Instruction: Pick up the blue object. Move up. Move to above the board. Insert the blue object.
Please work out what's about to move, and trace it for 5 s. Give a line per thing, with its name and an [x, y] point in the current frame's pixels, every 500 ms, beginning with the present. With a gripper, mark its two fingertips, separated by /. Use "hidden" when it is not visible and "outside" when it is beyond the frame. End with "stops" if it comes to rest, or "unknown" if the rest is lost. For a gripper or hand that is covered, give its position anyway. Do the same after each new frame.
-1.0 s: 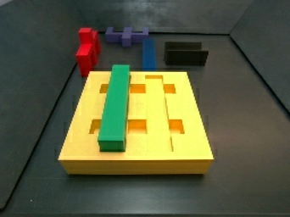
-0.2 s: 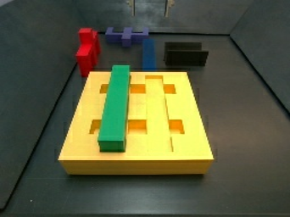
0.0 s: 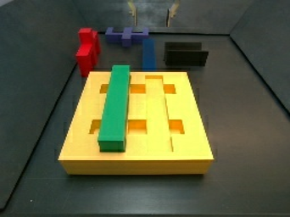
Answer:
blue rectangular bar: [149, 58] [149, 58] [149, 58] [149, 58] [148, 58] [145, 58] [145, 58] [146, 57] [148, 46] [149, 12] hidden
robot gripper: [135, 25]/[168, 26] [134, 40]/[164, 40] [132, 49]/[161, 50] [130, 55]/[158, 55] [131, 58]/[157, 58] [137, 58]/[152, 58] [138, 58]/[153, 58] [139, 57]/[154, 57] [139, 41]/[155, 42] [140, 5]/[158, 5] outside

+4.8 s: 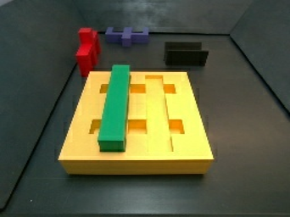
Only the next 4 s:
blue rectangular bar: hidden hidden hidden hidden hidden hidden [157, 89] [162, 105] [162, 109]
robot gripper: outside outside outside outside outside outside [143, 78]/[170, 79] [148, 94]/[173, 94] [148, 98]/[173, 99]

